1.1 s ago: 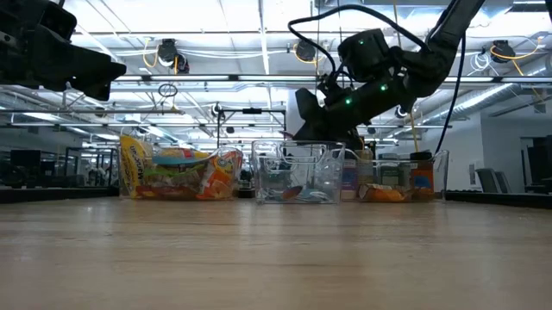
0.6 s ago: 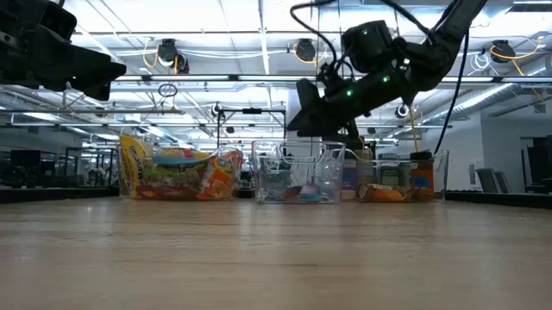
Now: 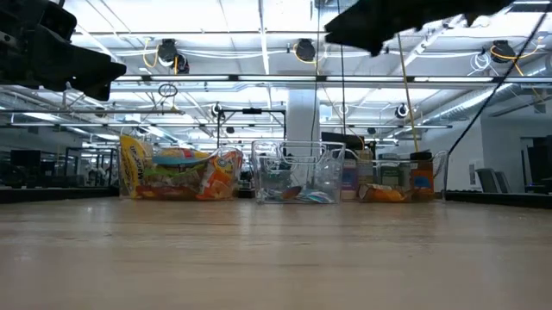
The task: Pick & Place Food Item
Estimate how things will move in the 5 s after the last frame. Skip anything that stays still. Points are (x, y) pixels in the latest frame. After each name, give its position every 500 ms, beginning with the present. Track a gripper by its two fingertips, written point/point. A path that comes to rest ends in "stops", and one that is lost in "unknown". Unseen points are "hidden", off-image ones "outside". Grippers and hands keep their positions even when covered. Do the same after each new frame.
robot's right gripper: (321, 30)/(322, 40) (392, 32)/(389, 41) (407, 80)/(408, 84) (410, 92)/(411, 96) (419, 93)/(413, 98) stops

